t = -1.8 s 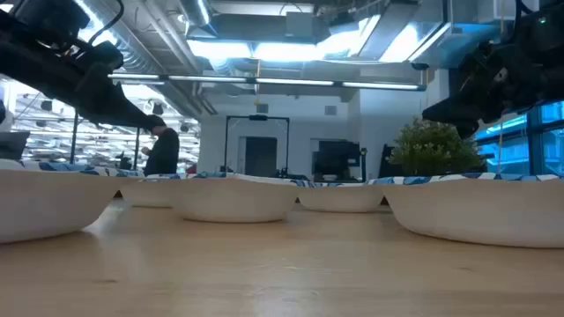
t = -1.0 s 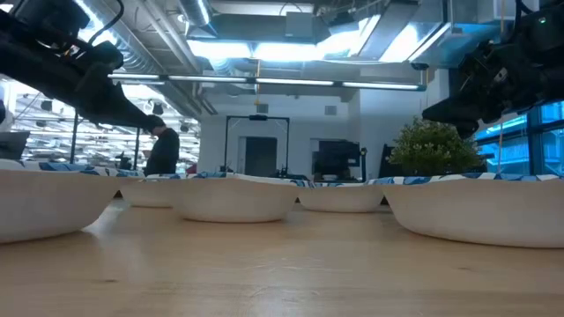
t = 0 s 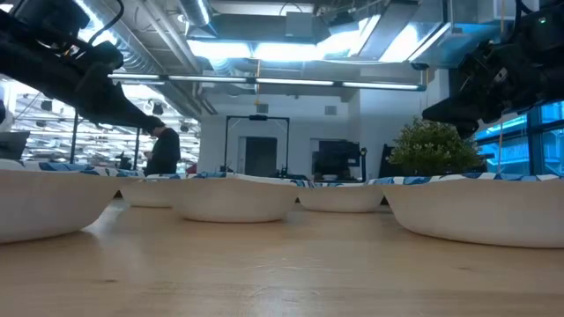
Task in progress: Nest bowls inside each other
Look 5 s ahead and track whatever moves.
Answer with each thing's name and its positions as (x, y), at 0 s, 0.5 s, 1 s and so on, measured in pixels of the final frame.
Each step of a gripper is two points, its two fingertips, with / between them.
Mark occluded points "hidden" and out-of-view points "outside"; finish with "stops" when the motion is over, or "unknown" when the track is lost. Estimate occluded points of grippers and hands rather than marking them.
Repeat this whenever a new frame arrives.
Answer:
robot's right gripper: (422, 116)/(422, 117) (422, 116)/(422, 117) (422, 116)/(422, 117) (422, 116)/(422, 116) (422, 116)/(422, 116) (426, 94)/(425, 95) (397, 99)/(397, 99) (386, 117)/(384, 128) (387, 100)/(383, 121) (420, 109)/(405, 130) (459, 149)/(442, 167)

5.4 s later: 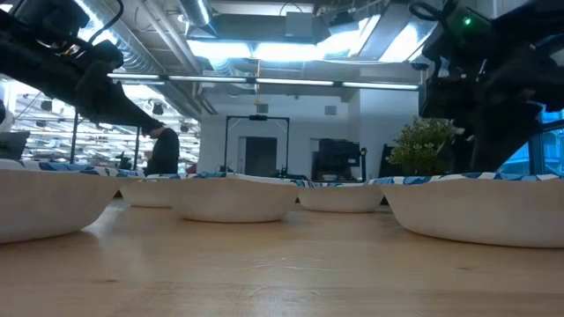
blue-patterned paper bowl: (493, 209) (501, 208) (495, 201) (428, 142) (356, 115) (304, 132) (252, 148) (239, 150) (237, 168) (238, 191) (238, 191)
robot's right gripper: (471, 187)/(454, 199) (458, 194)/(451, 200) (447, 191)/(447, 192) (388, 128)/(387, 129) (320, 100)/(319, 101) (253, 116)/(252, 117) (246, 134)/(246, 135) (245, 133)/(244, 134) (242, 127)/(241, 132) (252, 139)/(251, 143) (283, 136)/(281, 142)

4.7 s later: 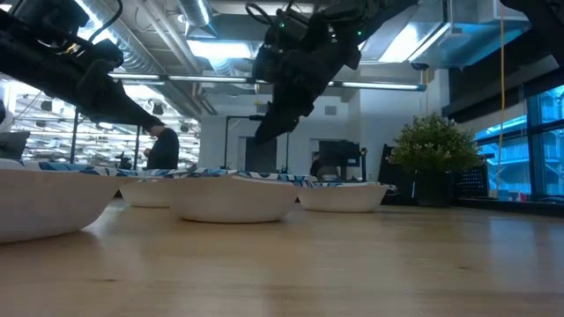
blue-patterned paper bowl: (341, 196) (341, 196) (341, 196) (341, 196) (341, 196) (341, 196) (341, 196) (341, 196) (345, 196) (354, 196) (363, 195)
robot's right gripper: (259, 137)/(257, 142) (293, 127)/(288, 135) (323, 112)/(319, 118) (352, 128)/(348, 135) (358, 137)/(353, 146) (361, 161)/(356, 173) (364, 172)/(358, 181) (375, 186)/(371, 191) (374, 188)/(371, 192) stops

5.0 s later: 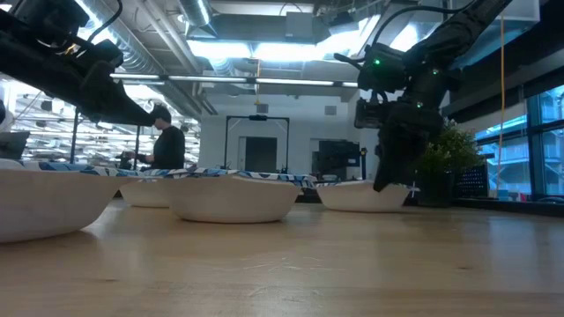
blue-patterned paper bowl: (238, 191) (238, 191) (238, 191) (238, 191) (229, 192) (227, 191) (220, 191) (216, 190) stops
blue-patterned paper bowl: (363, 195) (339, 170) (316, 144) (294, 120) (251, 118) (227, 124) (217, 159) (211, 183) stops
blue-patterned paper bowl: (233, 198) (233, 198) (233, 198) (233, 198) (222, 198) (217, 197) (210, 197) (205, 197) stops
blue-patterned paper bowl: (31, 202) (31, 202) (31, 202) (31, 202) (27, 202) (21, 201) stops
robot's right gripper: (376, 191)/(375, 192) (349, 164)/(348, 165) (324, 123)/(323, 124) (307, 87)/(307, 89) (279, 86)/(278, 89) (249, 94)/(247, 97) (253, 92)/(250, 100) (276, 82)/(267, 96) (296, 57)/(288, 69) (381, 51)/(373, 65) (500, 35)/(483, 56)

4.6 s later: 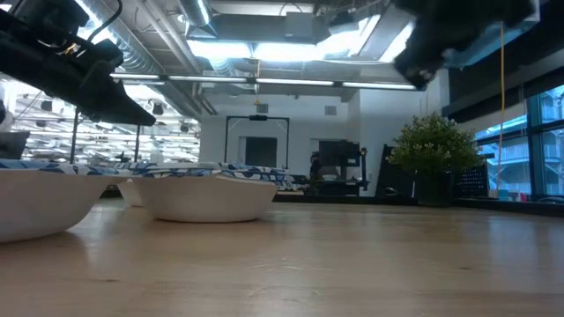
robot's right gripper: (405, 50)/(395, 64) (528, 48)/(508, 68) outside outside outside outside outside outside outside outside outside

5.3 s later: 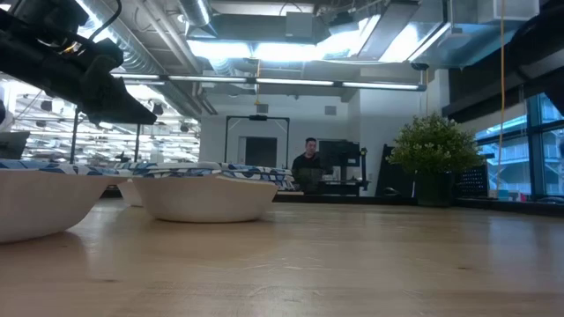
blue-patterned paper bowl: hidden hidden (533, 106) (383, 89) (256, 86) (224, 127) (211, 129) (212, 133) (213, 157) (214, 176) (214, 176)
robot's right gripper: outside outside (489, 129)/(488, 129) (359, 92)/(359, 93) (262, 83)/(262, 84) (242, 126)/(242, 126) (235, 125)/(235, 126) (238, 127)/(238, 128) (245, 128)/(244, 135) (255, 142)/(254, 147) (230, 100)/(230, 106)

